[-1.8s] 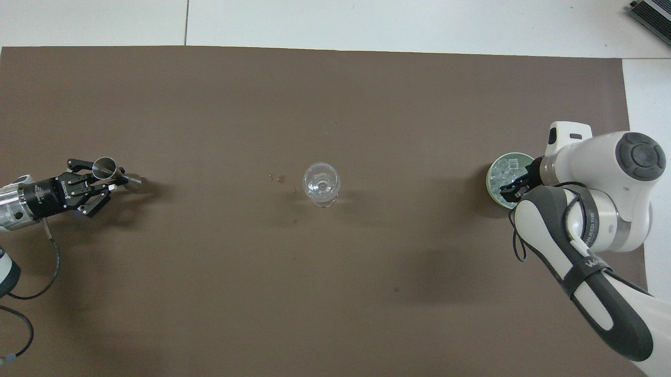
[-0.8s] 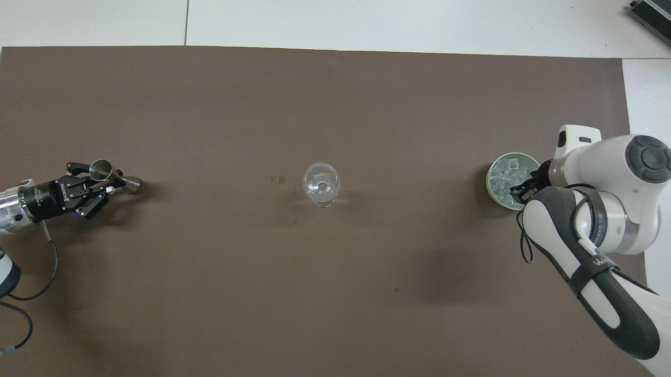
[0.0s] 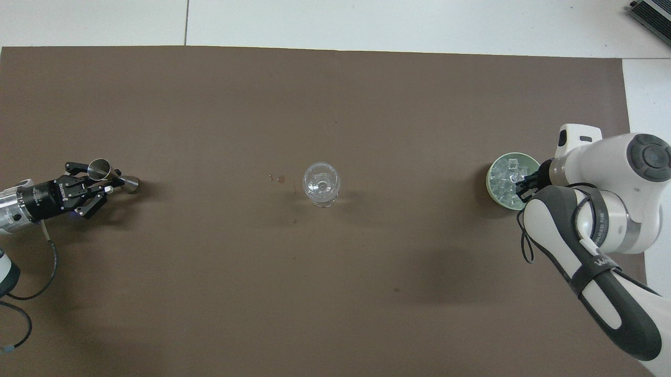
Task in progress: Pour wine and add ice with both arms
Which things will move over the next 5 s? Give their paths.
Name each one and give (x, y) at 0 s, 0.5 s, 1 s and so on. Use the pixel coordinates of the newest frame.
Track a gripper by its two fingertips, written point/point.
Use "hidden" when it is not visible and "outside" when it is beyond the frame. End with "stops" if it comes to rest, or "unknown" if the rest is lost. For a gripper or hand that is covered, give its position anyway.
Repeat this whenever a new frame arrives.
clear ice cube: (510, 184) (510, 184) (510, 184) (510, 184) (516, 182) (523, 179) (513, 175) (443, 172) (409, 173) hidden hidden
robot's left gripper: (119, 172)/(122, 180) (119, 172)/(122, 181) (114, 165)/(122, 189) (107, 160)/(118, 194) (105, 158)/(113, 193) (99, 156)/(106, 191) (86, 148)/(93, 185) (81, 133)/(88, 177) (86, 112)/(93, 163) (91, 101)/(89, 156) (87, 117)/(65, 161)
robot's right gripper: (526, 182)/(522, 185) (533, 174)/(520, 183) (530, 165)/(507, 179) (522, 169)/(507, 178) (519, 171)/(510, 176) (534, 165)/(524, 170) (518, 165)/(507, 169) (450, 167)/(436, 169) (375, 164)/(361, 162) (333, 168)/(319, 166) (330, 173)/(317, 172)

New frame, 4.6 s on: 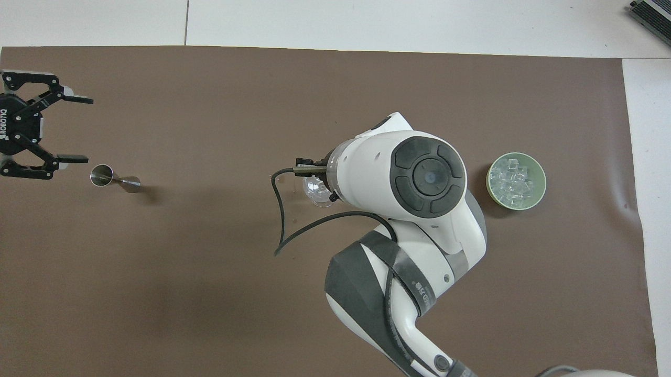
robot's left gripper: (89, 103)/(84, 156) (90, 120)/(63, 161) (98, 134)/(55, 160) (96, 137)/(43, 152) (87, 145)/(33, 158) (77, 154)/(21, 163) (85, 158)/(31, 162) (86, 157)/(31, 161) (84, 158)/(30, 162) (85, 160)/(31, 163) (82, 164)/(27, 163)
robot's right gripper: (330, 170)/(317, 169) (330, 174)/(317, 173) (334, 177)/(307, 175) (351, 168)/(305, 166) (399, 148)/(352, 141) (470, 135)/(420, 125) (528, 140)/(476, 130) (571, 149)/(515, 142) (591, 159)/(532, 153) (635, 177)/(573, 170) (649, 188)/(587, 180)

